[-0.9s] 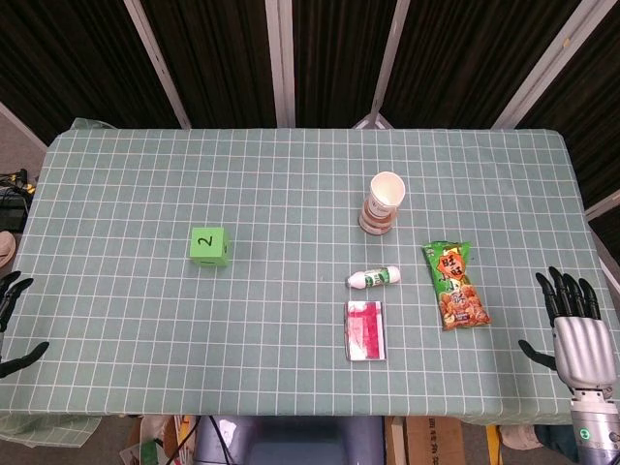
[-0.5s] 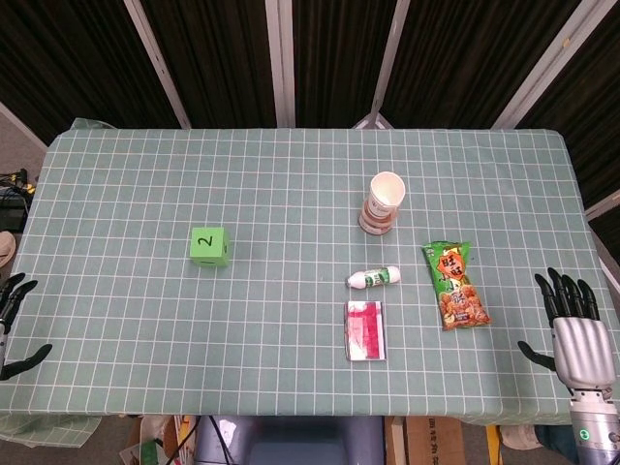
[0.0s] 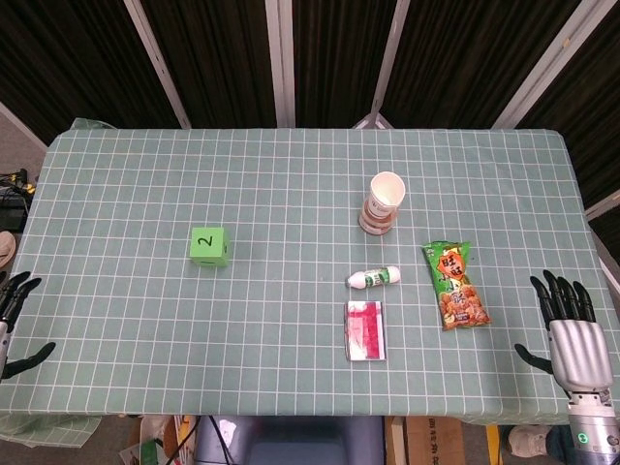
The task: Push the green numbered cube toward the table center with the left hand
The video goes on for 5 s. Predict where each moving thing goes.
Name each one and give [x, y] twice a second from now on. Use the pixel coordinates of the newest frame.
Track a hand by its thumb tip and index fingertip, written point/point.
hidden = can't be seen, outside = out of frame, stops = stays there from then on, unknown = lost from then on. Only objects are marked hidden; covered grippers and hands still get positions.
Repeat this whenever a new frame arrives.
left robot hand: [54, 344]/[41, 280] [77, 328]/[69, 263] [97, 274]/[112, 233] [114, 249]/[134, 225] [130, 237]/[146, 217] [153, 230]/[169, 214] [173, 227]/[189, 213] [184, 230]/[201, 218] [189, 237]/[204, 225] [183, 240]/[199, 228] [182, 243]/[198, 232]
right robot hand: [516, 346]/[532, 277] [514, 347]/[529, 279] [506, 351]/[514, 283] [503, 351]/[511, 284] [503, 350]/[511, 284] [505, 350]/[512, 284] [510, 351]/[518, 284] [512, 351]/[521, 284] stops

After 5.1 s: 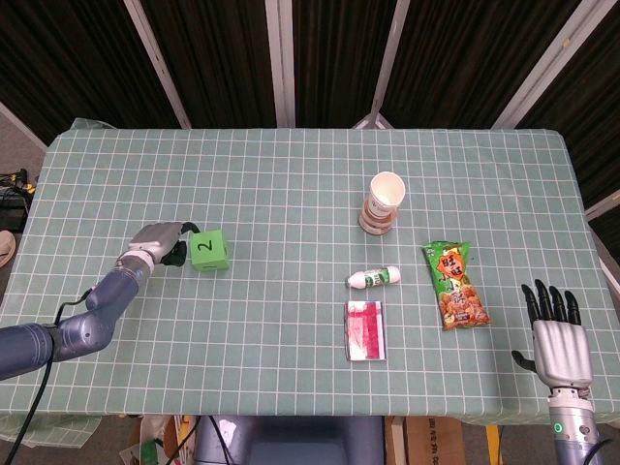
green numbered cube: [209, 251] [208, 256] [219, 267] [227, 277] [237, 285] [244, 291] [251, 290] [256, 287] stops
left robot hand: [182, 243]/[199, 232] [177, 251]/[193, 239] [184, 267]/[201, 255] [187, 286]/[206, 274] [197, 303]/[217, 292] [212, 322]/[234, 312] [231, 323]/[252, 313] [241, 317]/[262, 308] [240, 314]/[261, 307] [234, 313]/[255, 304] [168, 296]/[183, 269]

